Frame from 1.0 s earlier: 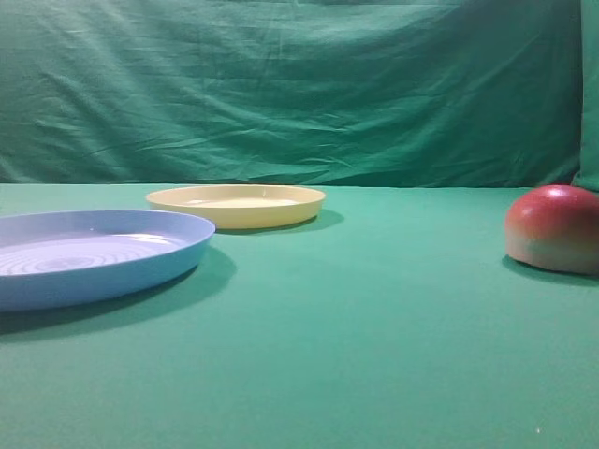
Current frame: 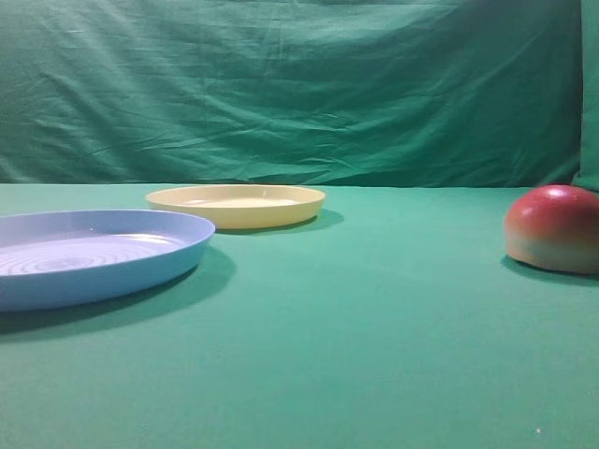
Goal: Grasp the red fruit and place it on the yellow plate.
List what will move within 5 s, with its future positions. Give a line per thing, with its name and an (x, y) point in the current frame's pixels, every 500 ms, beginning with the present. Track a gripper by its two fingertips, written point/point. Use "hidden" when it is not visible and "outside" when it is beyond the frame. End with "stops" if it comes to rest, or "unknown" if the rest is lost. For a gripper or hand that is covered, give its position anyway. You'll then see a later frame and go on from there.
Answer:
red fruit: (557, 229) (557, 229) (557, 229) (557, 229) (557, 229) (557, 229) (557, 229) (559, 229) (453, 189) (331, 143) (245, 125)
black robot gripper: outside outside outside outside outside (593, 81)/(597, 80) (524, 161)/(597, 156) (504, 245)/(597, 236) (408, 209)/(489, 198) (301, 156)/(365, 144) (224, 116)/(278, 103)

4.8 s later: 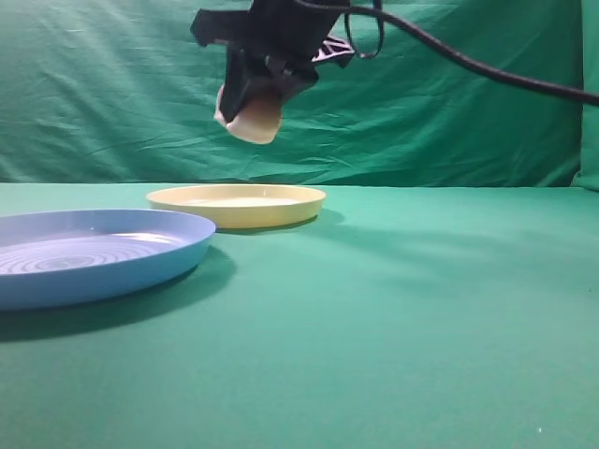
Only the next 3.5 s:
red fruit: (249, 111) (236, 155) (226, 188) stops
black robot gripper: (227, 121)/(280, 107) (217, 105)/(275, 95) (210, 94)/(271, 86) outside outside outside outside outside

